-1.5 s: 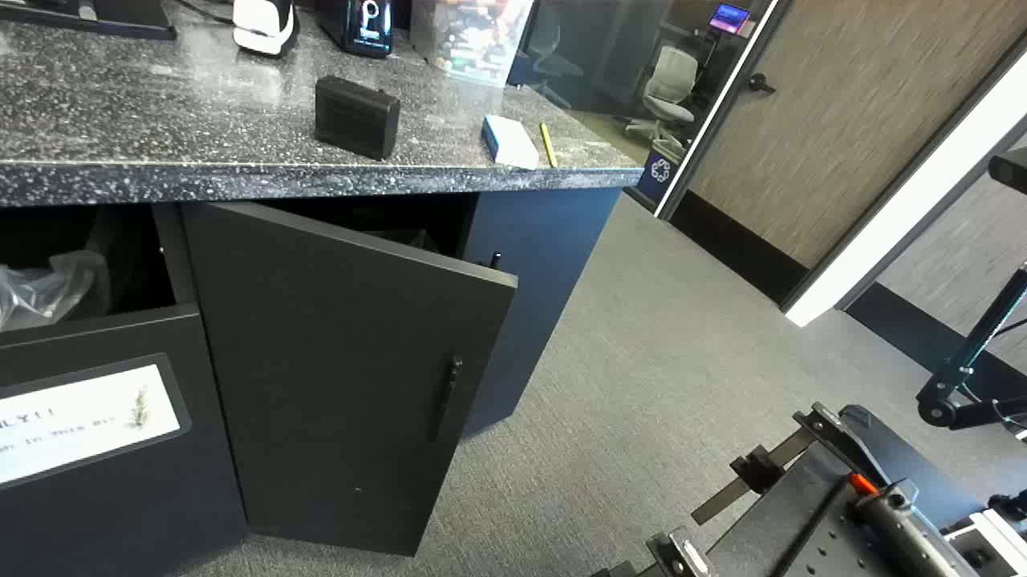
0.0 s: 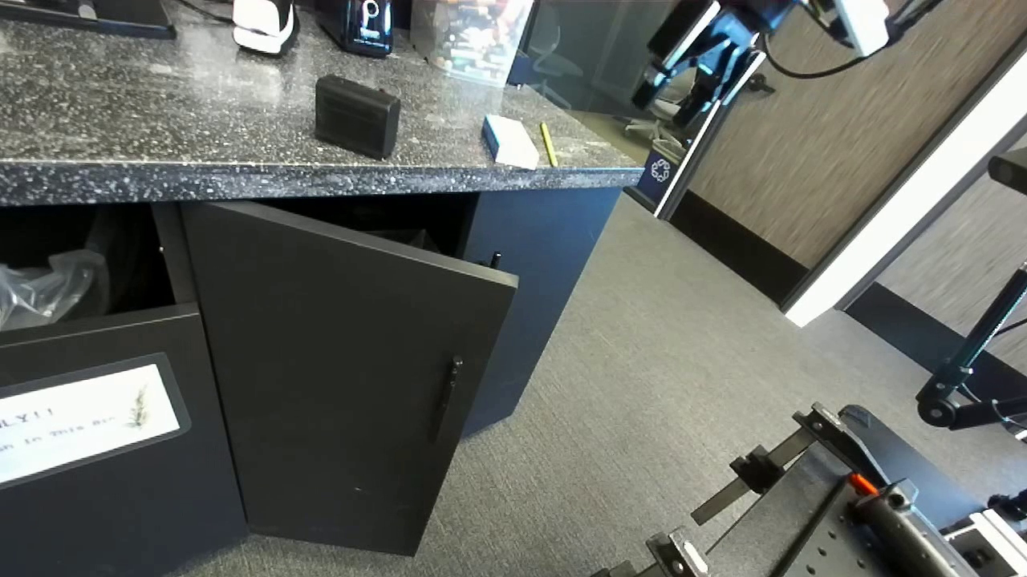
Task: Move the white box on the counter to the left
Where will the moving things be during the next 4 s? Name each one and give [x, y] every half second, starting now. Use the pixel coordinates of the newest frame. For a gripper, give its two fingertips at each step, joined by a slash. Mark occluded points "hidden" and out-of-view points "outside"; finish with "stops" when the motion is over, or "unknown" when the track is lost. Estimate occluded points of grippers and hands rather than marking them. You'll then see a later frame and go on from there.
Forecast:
white and blue box: [510, 141] [510, 141] [510, 141] [509, 138] [504, 131] [490, 107] [466, 110] [453, 117] [442, 125]
robot gripper: [639, 104]/[680, 123] [537, 123]/[591, 141] [494, 139]/[551, 154] [484, 148]/[534, 155] [486, 142]/[527, 144] [476, 122]/[514, 123] [452, 126]/[492, 126] [435, 125]/[484, 129] [418, 122]/[477, 131]

